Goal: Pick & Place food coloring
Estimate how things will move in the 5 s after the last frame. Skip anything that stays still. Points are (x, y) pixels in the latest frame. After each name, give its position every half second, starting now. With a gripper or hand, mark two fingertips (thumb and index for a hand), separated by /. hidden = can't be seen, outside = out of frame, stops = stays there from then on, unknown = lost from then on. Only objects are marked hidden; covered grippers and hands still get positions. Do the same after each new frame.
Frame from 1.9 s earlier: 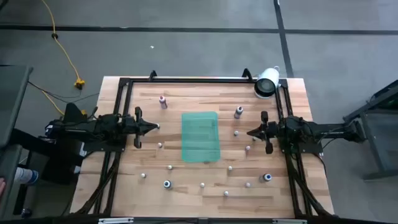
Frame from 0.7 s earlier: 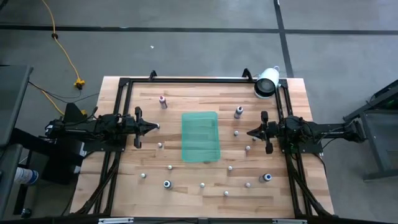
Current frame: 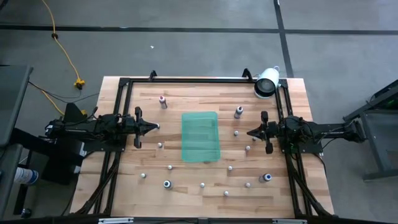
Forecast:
robot's left gripper: (158, 126)/(158, 126) (158, 126)/(158, 126) (158, 126)/(158, 126) (155, 123)/(155, 123) (145, 114)/(145, 114) (143, 112)/(143, 112) (143, 97)/(144, 100) (136, 74)/(142, 82) (132, 59)/(138, 69) (132, 53)/(138, 63) (152, 57)/(157, 64)

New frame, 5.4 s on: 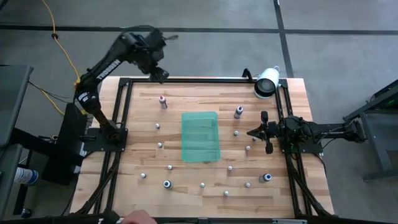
red food coloring bottle: (163, 102) (163, 102) (163, 102) (163, 102) (163, 102) (163, 100) (163, 99) (173, 97) (181, 106) hidden hidden
human hand: (121, 222)/(126, 218) (138, 222)/(141, 217) (149, 222)/(151, 216) (149, 222)/(151, 217) (148, 222)/(150, 217) (148, 222)/(149, 217) (147, 222)/(149, 217) outside outside outside outside
robot's left gripper: (153, 73)/(159, 78) (156, 91)/(163, 95) (156, 94)/(163, 97) (159, 95)/(165, 98) (158, 96)/(164, 100) (160, 98)/(163, 99) (161, 93)/(164, 95) (169, 89)/(172, 91) (176, 99)/(178, 102) (183, 108)/(185, 112) (187, 111)/(189, 115)

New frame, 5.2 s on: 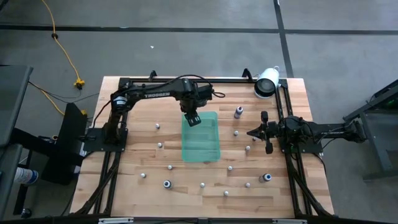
robot's left gripper: (188, 112)/(190, 115) (186, 113)/(188, 117) (186, 112)/(189, 118) (184, 107)/(187, 115) (168, 104)/(172, 112) (153, 109)/(158, 116) (153, 121)/(159, 127) (154, 120)/(160, 125) (154, 121)/(158, 125) (156, 123)/(160, 126) (156, 124)/(159, 127)

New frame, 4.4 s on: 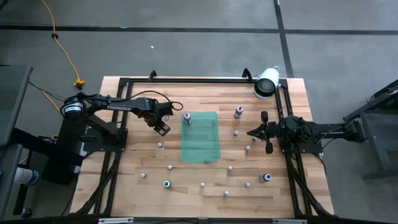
robot's left gripper: (156, 123)/(159, 126) (156, 123)/(159, 127) (157, 125)/(158, 126) (160, 118)/(161, 120) (170, 123)/(171, 124) (184, 139)/(184, 140) (188, 146)/(189, 148) (190, 149)/(191, 150) (188, 149)/(189, 150) (186, 148)/(191, 151) (191, 137)/(195, 142)

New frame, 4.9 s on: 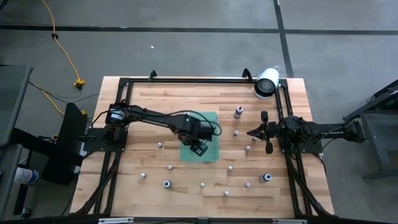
robot's left gripper: (189, 141)/(194, 145) (188, 123)/(193, 129) (171, 123)/(176, 129) (156, 136)/(161, 141) (155, 140)/(160, 144) (157, 140)/(161, 145) (158, 140)/(162, 145) (158, 141)/(161, 147) (159, 142)/(163, 147) (161, 144)/(161, 145) (173, 140)/(173, 141)

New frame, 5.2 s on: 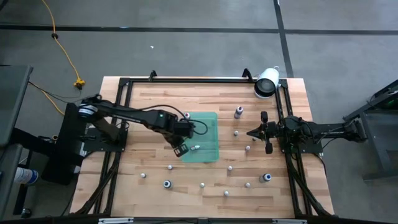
robot's left gripper: (179, 141)/(180, 142) (189, 148)/(190, 149) (189, 151)/(191, 152) (192, 153)/(193, 154) (189, 152)/(194, 156) (192, 143)/(196, 148) (183, 138)/(186, 145) (163, 154)/(167, 159) (164, 159)/(167, 165) (166, 161)/(169, 168) (169, 164)/(171, 170)

